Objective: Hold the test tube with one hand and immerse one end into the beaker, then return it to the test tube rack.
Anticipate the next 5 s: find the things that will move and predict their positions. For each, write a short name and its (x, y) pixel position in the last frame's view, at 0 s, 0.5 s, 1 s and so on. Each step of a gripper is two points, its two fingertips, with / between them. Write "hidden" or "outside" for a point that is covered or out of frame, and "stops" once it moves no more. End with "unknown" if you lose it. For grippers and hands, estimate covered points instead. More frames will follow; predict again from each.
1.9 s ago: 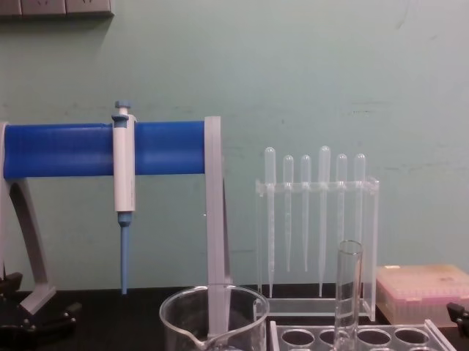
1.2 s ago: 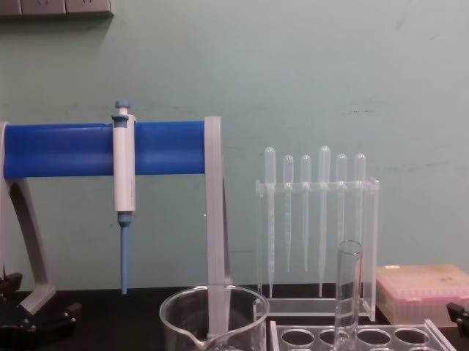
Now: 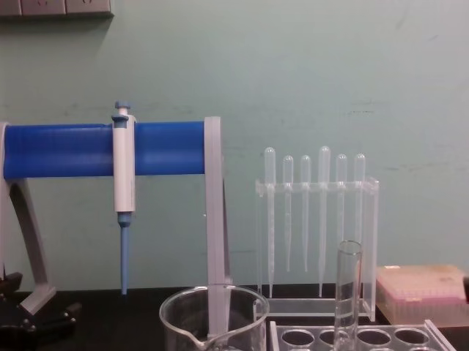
glass test tube: (346, 333) (346, 333) (346, 333) (346, 333) (346, 333) (346, 329) (349, 311) (352, 293) (356, 260) (360, 217) (358, 207)
right black gripper: (465, 288)/(468, 347) (424, 277)/(425, 335) (379, 279)/(374, 331) (346, 278)/(334, 326) (334, 278)/(321, 322) (332, 278)/(322, 312) (334, 265)/(326, 292) (335, 252)/(330, 272) (339, 219)/(336, 232) (340, 176)/(338, 187) (338, 166)/(335, 178)

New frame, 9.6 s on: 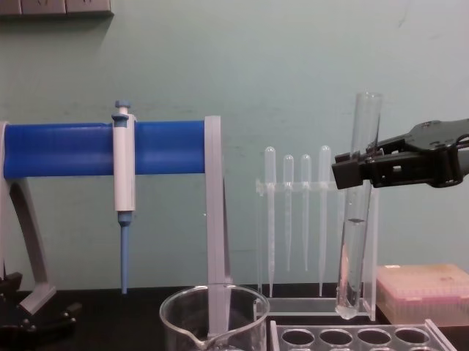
glass test tube: (358, 205) (357, 205) (357, 205) (357, 204) (297, 176) (246, 164) (228, 221) (224, 275) (227, 299) (227, 306) (227, 312)
right black gripper: (338, 164)/(335, 175) (338, 164)/(335, 175) (337, 163)/(334, 175) (337, 163)/(334, 175) (280, 135)/(276, 144) (230, 123)/(225, 131) (212, 180)/(205, 191) (208, 234)/(200, 249) (210, 259)/(202, 276) (211, 267)/(202, 283) (211, 274)/(203, 290)

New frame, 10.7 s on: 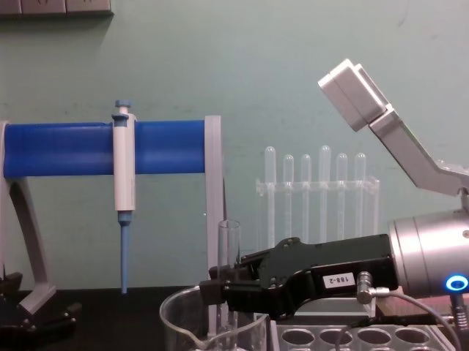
glass test tube: (227, 314) (227, 314) (227, 314) (228, 305) (232, 245) (286, 157) (361, 168) (376, 224) (368, 261) (363, 291) (361, 320)
right black gripper: (211, 276)/(203, 293) (211, 276)/(203, 293) (211, 276)/(203, 293) (212, 265)/(203, 282) (219, 198)/(212, 209) (272, 114)/(268, 124) (345, 127)/(344, 138) (359, 181)/(359, 195) (351, 218)/(350, 234) (347, 250)/(346, 267) (345, 282)/(344, 301)

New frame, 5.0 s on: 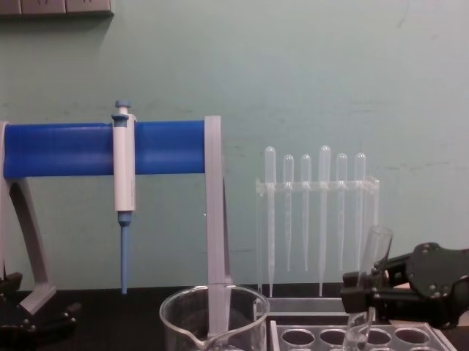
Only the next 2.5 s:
right black gripper: (345, 282)/(344, 301) (359, 237)/(352, 258) (372, 191)/(361, 214) (394, 185)/(386, 205) (427, 239)/(438, 247) (424, 256)/(435, 265)

